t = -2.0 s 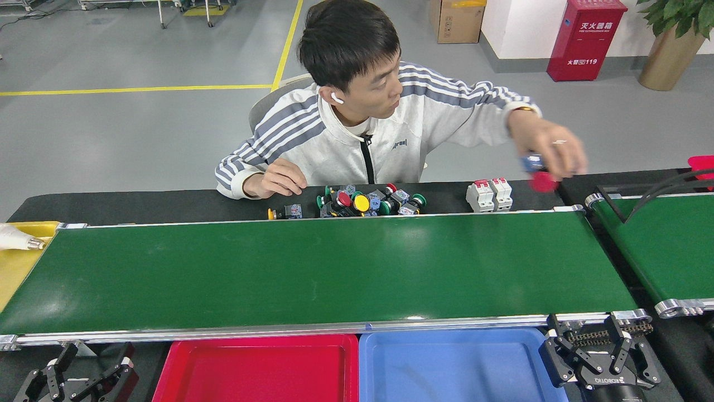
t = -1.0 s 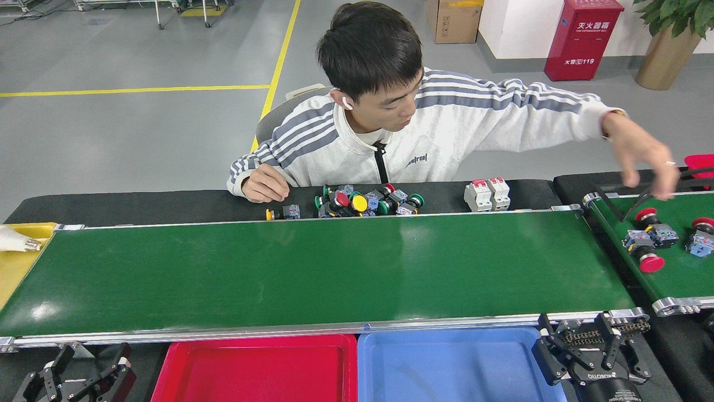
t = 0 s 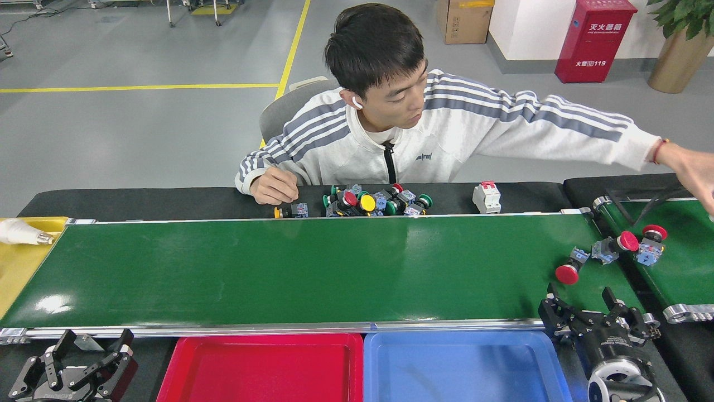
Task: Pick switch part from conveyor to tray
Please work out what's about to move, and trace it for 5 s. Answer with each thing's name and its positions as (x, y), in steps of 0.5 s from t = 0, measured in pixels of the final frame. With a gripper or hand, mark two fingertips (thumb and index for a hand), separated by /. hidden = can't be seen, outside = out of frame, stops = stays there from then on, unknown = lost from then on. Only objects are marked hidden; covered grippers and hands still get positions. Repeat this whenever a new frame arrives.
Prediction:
red push-button switch: (572, 266) (548, 267) (496, 256) (351, 330) hidden hidden hidden hidden hidden hidden hidden
red push-button switch: (614, 247) (587, 247) (563, 248) (544, 250) (515, 249) (491, 249) (473, 251) (452, 251) (429, 249) (356, 308) hidden
red push-button switch: (650, 246) (601, 255) (576, 255) (557, 257) (529, 256) (506, 256) (487, 258) (465, 255) (444, 253) (367, 301) (320, 363)
white circuit breaker: hidden (707, 239) (685, 241) (671, 249) (636, 256) (607, 264) (589, 270) (571, 273) (553, 274) (522, 272) (494, 270)
white circuit breaker: (486, 198) (493, 199) (491, 199) (497, 201) (493, 199) (494, 200) (501, 202) (508, 203) (513, 204) (508, 203) (507, 203)
red push-button switch: (403, 195) (408, 197) (409, 197) (574, 189) (701, 216) (699, 245) (678, 251) (634, 270) (592, 286) (558, 284) (530, 283)
green push-button switch: (418, 207) (424, 207) (425, 206) (584, 191) hidden (710, 242) (697, 249) (661, 267) (618, 277) (583, 275) (556, 274)
green push-button switch: (386, 203) (391, 203) (386, 202) (389, 203) (385, 203) (386, 203) (382, 205) (398, 205) (419, 200) (633, 240) (663, 257)
yellow push-button switch: (367, 204) (374, 204) (373, 204) (377, 205) (373, 205) (374, 205) (387, 203) (414, 203) (434, 205) (588, 177) hidden
green push-button switch: (370, 213) (376, 214) (376, 214) (378, 213) (374, 212) (373, 212) (377, 212) (406, 212) (427, 213) (573, 181) hidden
green push-button switch: (331, 207) (337, 207) (336, 207) (341, 207) (337, 207) (338, 207) (346, 207) (389, 203) (426, 199) (603, 186) (695, 234)
green push-button switch: (347, 193) (352, 193) (351, 193) (356, 193) (353, 193) (354, 193) (359, 193) (365, 192) (371, 192) (365, 192) (364, 192)
yellow push-button switch: (291, 211) (298, 210) (296, 210) (301, 209) (297, 210) (298, 210) (304, 209) (310, 208) (316, 208) (311, 209) (310, 209)
hand on the left: (286, 190)/(297, 194) (295, 190)/(307, 194) (297, 189)/(309, 193) (301, 185)/(311, 189) (295, 183)/(302, 190) (296, 180)/(303, 186) (307, 176)/(315, 181) (313, 177)/(322, 182) (316, 180)/(325, 187) (306, 176)/(305, 189) (303, 175)/(299, 189)
hand on the right: (694, 199)/(713, 219) (591, 187)/(613, 202) (461, 186)/(469, 204) (561, 191)/(585, 193) (678, 196)/(705, 207) (505, 185)/(521, 206) (380, 191)/(392, 204) (404, 204)/(416, 214) (423, 205)/(436, 216) (553, 185)/(591, 191) (679, 202)/(695, 209)
robot's left gripper: (74, 335)/(128, 335) (81, 325)/(134, 325) (80, 324)/(133, 327) (59, 325)/(115, 323) (57, 329)/(113, 326) (61, 330)/(117, 328) (63, 327)/(119, 325) (64, 315)/(120, 315) (86, 317)/(138, 318) (76, 316)/(129, 317) (74, 318)/(128, 320)
robot's right gripper: (606, 292)/(555, 288) (561, 270)/(517, 266) (521, 263)/(520, 263) (357, 304)/(328, 346) (449, 302)/(407, 322) (560, 289)/(509, 283) (504, 269)/(458, 272) (470, 258)/(427, 263) (437, 251)/(432, 252) (379, 284)/(358, 297) (383, 313)/(343, 343)

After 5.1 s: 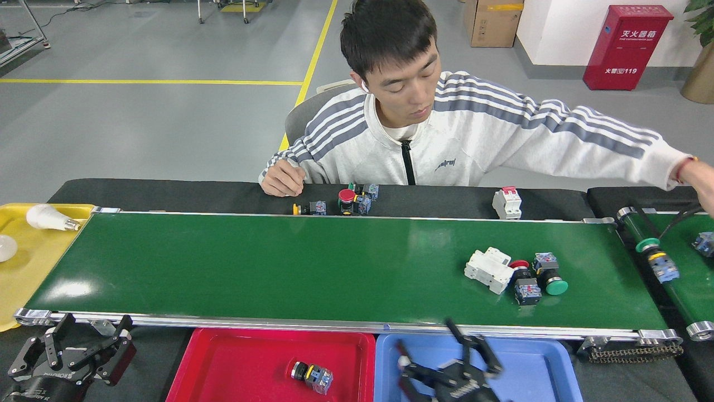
white circuit breaker: (489, 270) (459, 267) (437, 268) (414, 267) (396, 267) (374, 266) (332, 271) (293, 275) (262, 277) (236, 277) (215, 277)
white circuit breaker: (507, 203) (500, 198) (510, 193) hidden hidden hidden (710, 266) (670, 265) (606, 265) (553, 270) (526, 269)
red push-button switch: (524, 283) (493, 280) (471, 280) (455, 279) (456, 275) (420, 270) hidden hidden hidden hidden hidden
green push-button switch: (550, 274) (518, 270) (498, 271) (479, 263) (470, 258) (451, 248) (433, 246) (406, 245) (377, 245) (351, 244) (327, 244)
green push-button switch: (657, 259) (595, 266) (571, 270) (548, 270) (531, 271) (507, 272) (481, 270) (453, 269) (422, 267) (395, 266) (369, 265)
yellow push-button switch: hidden (705, 251) (690, 273) (617, 286) (593, 291) (569, 292) (542, 290) (513, 287) (481, 284) (452, 283) (393, 305)
green push-button switch: hidden (694, 249) (664, 251) (628, 257) (612, 266) (591, 267) (565, 265) (536, 262) (505, 259) (478, 258) (453, 257)
green push-button switch: (708, 248) (690, 245) (692, 248) (674, 254) (654, 279) (632, 284) (605, 283) (576, 280) (543, 276) (514, 273) (488, 272)
green push-button switch: (364, 192) (355, 193) (360, 194) (366, 197) (375, 197) (369, 203) (380, 202) hidden hidden (703, 255) (668, 255)
green push-button switch: (360, 204) (351, 205) (355, 205) (357, 207) (363, 207) (372, 208) (387, 207) hidden hidden hidden hidden
red push-button switch: (347, 202) (339, 203) (345, 203) (352, 204) (361, 203) (381, 202) (397, 204) hidden hidden hidden hidden
yellow push-button switch: (310, 209) (301, 210) (306, 209) (307, 209) (314, 208) (316, 208) (325, 208) (337, 210) (343, 212) (365, 206) (389, 200)
hand on the left: (302, 175)/(299, 189) (311, 180)/(317, 190) (347, 194)/(369, 202) (352, 195)/(375, 204) (358, 194)/(383, 204) (355, 195)/(360, 207) (348, 204)/(339, 213) (351, 208)/(343, 214) (344, 207)/(337, 214) (364, 192)/(356, 212) (381, 169)/(368, 211)
hand on the right: (705, 208)/(713, 216) (557, 171)/(588, 184) (499, 192)/(523, 193) outside (655, 167)/(689, 160) (387, 188)/(400, 196) (367, 205)/(380, 214) (475, 203)/(487, 218) (636, 204)/(647, 225) (466, 175)/(481, 194) (378, 190)/(390, 212)
robot's left gripper: (74, 319)/(128, 320) (54, 320)/(110, 321) (62, 317)/(117, 318) (63, 316)/(118, 318) (73, 315)/(127, 318) (73, 316)/(127, 319) (71, 316)/(125, 319) (93, 312)/(144, 320) (218, 287)/(259, 307) (212, 286)/(251, 299) (203, 280)/(234, 286)
robot's right gripper: (441, 321)/(396, 342) (543, 312)/(491, 308) (497, 294)/(450, 292) (492, 275)/(447, 274) (485, 267)/(453, 266) (454, 260)/(453, 260) (322, 332)/(278, 369) (469, 317)/(418, 326) (522, 298)/(472, 292) (454, 283)/(444, 283) (408, 291)/(407, 292)

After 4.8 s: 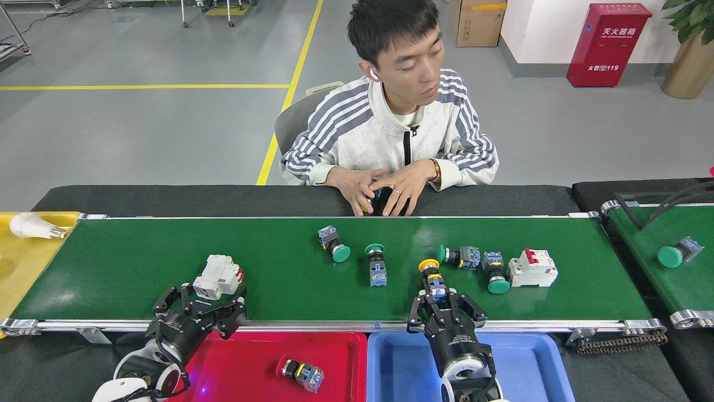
white circuit breaker: (219, 277) (210, 278) (246, 298) (356, 349) (414, 379) (421, 385) (422, 385) (420, 383) (415, 382) (408, 382) (407, 383)
white circuit breaker: (533, 269) (511, 269) (485, 268) (457, 268) (441, 270) (426, 271) (401, 269) (376, 267) (394, 254) (457, 295) hidden
green push-button switch: (334, 245) (315, 243) (290, 244) (265, 246) (251, 244) (239, 241) (219, 239) (196, 238) (165, 242) (131, 247) (107, 248)
green push-button switch: (376, 266) (356, 265) (330, 266) (303, 267) (288, 265) (274, 263) (252, 261) (227, 260) (205, 267) (204, 345) (217, 397)
yellow push-button switch: (433, 281) (316, 350) (281, 389) (269, 401) (275, 400) (281, 398) (283, 396) (282, 395) (276, 397) (269, 401) (268, 401)
green push-button switch: (460, 257) (439, 257) (414, 257) (388, 258) (372, 258) (358, 257) (336, 255) (311, 255) (281, 256) (248, 260) (223, 260)
green push-button switch: (495, 272) (474, 272) (449, 272) (422, 272) (405, 273) (390, 273) (366, 272) (339, 271) (309, 271) (275, 274) (250, 275)
green push-button switch: (681, 252) (642, 259) (603, 256) (572, 255) (558, 259) (545, 262) (521, 262) (494, 260) (464, 256) (432, 256) (408, 257)
green push-button switch: hidden hidden (689, 281) (625, 292) (583, 303) (566, 308) (540, 307) (511, 305) (478, 303) (444, 301) (418, 301)
red push-button switch: hidden hidden (713, 237) (692, 238) (678, 247) (660, 258) (628, 265) (602, 264) (569, 259) (537, 256) (514, 256)
yellow push-button switch: (382, 201) (404, 198) hidden hidden hidden (701, 255) (675, 259) (640, 264) (602, 262) (570, 257) (546, 259)
red push-button switch: hidden hidden hidden hidden hidden hidden (700, 242) (675, 246) (638, 247) (606, 257) (584, 264)
hand on the left: (387, 171)/(371, 210) (371, 165)/(362, 214) (377, 174)/(379, 199) (383, 178)/(389, 190) (387, 168)/(395, 173) (378, 168)/(387, 171) (360, 179)/(369, 184) (356, 178)/(365, 184) (347, 180)/(356, 186) (336, 180)/(342, 186) (346, 179)/(340, 186)
hand on the right: (371, 186)/(385, 214) (399, 197)/(410, 209) (632, 200)/(640, 211) (578, 180)/(592, 185) (478, 179)/(493, 182) (440, 186)/(452, 191) (426, 183)/(436, 189) (421, 182)/(431, 188) (404, 180)/(410, 187) (362, 181)/(373, 187) (366, 183)/(376, 189)
robot's left gripper: (206, 280)/(245, 291) (217, 276)/(218, 276) (249, 294)/(251, 295) (384, 360)/(409, 395) (351, 338)/(391, 371) (121, 340)/(173, 344) (208, 286)/(253, 300) (212, 263)/(254, 269) (212, 264)/(215, 264) (170, 361)/(208, 387) (119, 357)/(168, 368)
robot's right gripper: (437, 282)/(436, 282) (345, 330)/(308, 369) (479, 329)/(434, 340) (573, 343)/(522, 336) (556, 303)/(505, 304) (472, 270)/(433, 289) (426, 253)/(390, 274) (368, 265)/(367, 266) (362, 251)/(362, 251) (492, 300)/(467, 334) (542, 314)/(499, 322)

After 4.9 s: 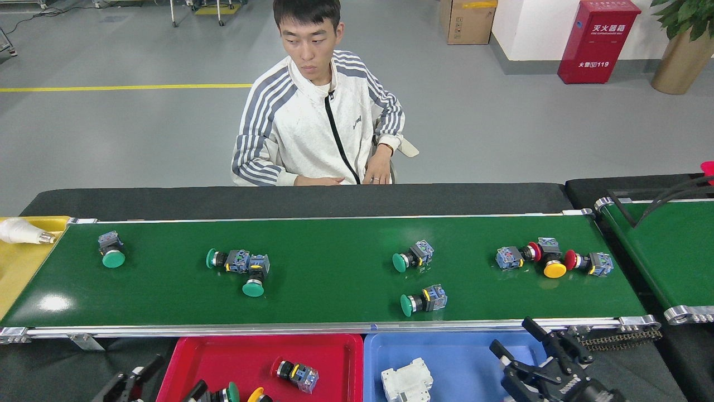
red push-button switch: (296, 374) (300, 373) (300, 372) (302, 370) (308, 369) (306, 370) (303, 370) (298, 370) (299, 369) (307, 364) (311, 364)
green push-button switch: (112, 249) (95, 246) (75, 246) (55, 248) (40, 259) (40, 260) (34, 263) (18, 272) (20, 270) (31, 260) (36, 255)
green push-button switch: (216, 398) (219, 395) (219, 394) (220, 392) (225, 389) (225, 390) (223, 392) (217, 397) (218, 395) (227, 390) (231, 390)
green push-button switch: (229, 261) (208, 258) (187, 258) (168, 257) (158, 252) (134, 252) (107, 254) (73, 261) (52, 260) (46, 259) (47, 255)
green push-button switch: (255, 276) (235, 274) (212, 273) (196, 273) (203, 293) (198, 371) (196, 378) (188, 384) (190, 383) (199, 376) (204, 373)
green push-button switch: (413, 257) (392, 257) (370, 256) (349, 255) (336, 254) (311, 255) (284, 256) (252, 258) (229, 257) (220, 253) (203, 250)
green push-button switch: (424, 301) (399, 301) (374, 301) (352, 300) (335, 298) (308, 298) (279, 300) (245, 303) (222, 302) (217, 298) (238, 373)
red push-button switch: (519, 256) (498, 258) (475, 257) (453, 256) (434, 252) (401, 251) (374, 251) (342, 251) (319, 251) (308, 249) (291, 248)
yellow push-button switch: (551, 258) (531, 260) (507, 260) (485, 259) (459, 265) (366, 311) (281, 369) (270, 383) (271, 382) (279, 378) (283, 377)
red push-button switch: (589, 264) (569, 267) (545, 266) (521, 265) (498, 261) (478, 264) (451, 263) (418, 261) (394, 261) (382, 260) (352, 275)
hand on the left: (345, 179)/(339, 186) (350, 180)/(343, 186) (350, 180)/(344, 186) (351, 181)/(346, 186) (359, 181)/(353, 186) (357, 181)/(356, 186) (351, 181)/(356, 186) (339, 183)/(345, 187) (336, 183)/(343, 187) (349, 182)/(355, 186) (355, 180)/(363, 185)
hand on the right: (365, 183)/(375, 189) (370, 182)/(380, 189) (370, 182)/(380, 189) (372, 182)/(382, 189) (379, 183)/(389, 189) (379, 181)/(389, 189) (376, 178)/(383, 189) (367, 178)/(375, 189) (367, 177)/(375, 189) (379, 176)/(386, 189) (386, 181)/(392, 190)
robot's left gripper: (161, 361)/(202, 384) (109, 342)/(160, 350) (184, 284)/(227, 295) (195, 272)/(210, 273) (206, 300)/(214, 303) (164, 355)/(202, 373) (98, 336)/(144, 344) (179, 296)/(215, 318) (203, 290)/(237, 310) (227, 298)/(230, 299) (223, 359)/(256, 388)
robot's right gripper: (529, 321)/(494, 343) (560, 295)/(511, 287) (529, 279)/(482, 272) (500, 262)/(467, 259) (474, 258)/(472, 258) (345, 305)/(326, 317) (379, 308)/(332, 330) (516, 326)/(463, 323) (432, 257)/(391, 270) (387, 260)/(369, 267) (355, 273)/(352, 275)

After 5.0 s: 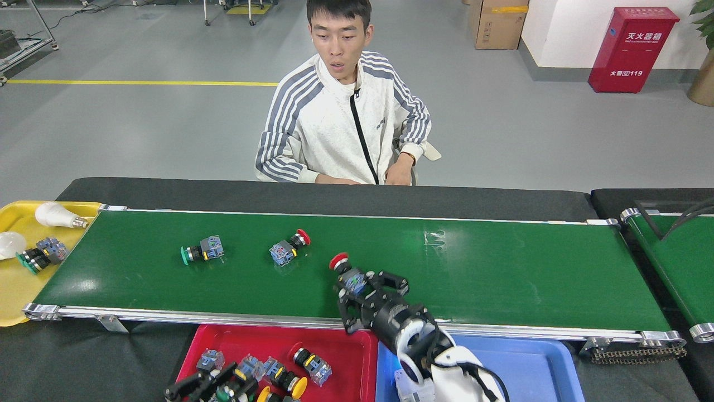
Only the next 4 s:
red push-button switch: (311, 364) (301, 368) (273, 377) (265, 381) (244, 389) (248, 389) (256, 385) (267, 381) (277, 376)
white circuit breaker: (419, 384) (413, 384) (387, 380) (378, 379) (359, 377) (361, 377) (370, 379) (381, 380) (390, 381)
white circuit breaker: hidden hidden (513, 400) (505, 397) (484, 387) (486, 389) (496, 393) (508, 398) (519, 400)
green push-button switch: (37, 255) (22, 263) hidden hidden hidden hidden hidden hidden hidden
green push-button switch: (47, 255) (33, 262) hidden hidden hidden hidden hidden hidden hidden
green push-button switch: (204, 373) (196, 378) (167, 396) (157, 401) hidden hidden hidden (158, 400) (167, 398)
green push-button switch: (202, 250) (169, 254) (100, 279) (55, 292) (2, 317) hidden hidden hidden hidden
green push-button switch: (240, 377) (247, 392) (223, 399) (217, 401) hidden hidden hidden hidden hidden
red push-button switch: (290, 248) (258, 251) (195, 267) (154, 274) (98, 295) (87, 302) (163, 362) (218, 400) (228, 398)
yellow push-button switch: (283, 377) (278, 378) (252, 386) (242, 391) (220, 399) (222, 399) (231, 394) (244, 388) (255, 383)
red push-button switch: (350, 276) (346, 374) (313, 378) (304, 380) (284, 383) (287, 383) (295, 382) (305, 381) (315, 379)
hand on the left: (356, 180)/(364, 185) (344, 182)/(352, 186) (304, 184)/(312, 189) (287, 187)/(296, 191) (258, 194)/(267, 198) (256, 195)/(264, 199) (269, 192)/(278, 195) (282, 187)/(292, 191) (290, 183)/(302, 188)
hand on the right: (386, 181)/(393, 190) (377, 179)/(385, 190) (338, 179)/(346, 190) (323, 180)/(331, 191) (293, 183)/(302, 194) (292, 183)/(301, 194) (306, 182)/(315, 192) (326, 180)/(333, 190) (345, 179)/(351, 189)
robot's left gripper: (226, 367)/(259, 396) (106, 339)/(154, 350) (82, 338)/(130, 348) (124, 282)/(163, 288) (70, 304)/(117, 299) (96, 295)/(97, 295) (175, 397)/outside (64, 390)/(119, 395) (29, 370)/(89, 367)
robot's right gripper: (351, 280)/(346, 283) (359, 310)/(325, 349) (573, 325)/(521, 325) (581, 302)/(527, 304) (540, 276)/(491, 284) (526, 274)/(479, 284) (535, 284)/(488, 294) (533, 283)/(486, 293) (546, 298)/(497, 307)

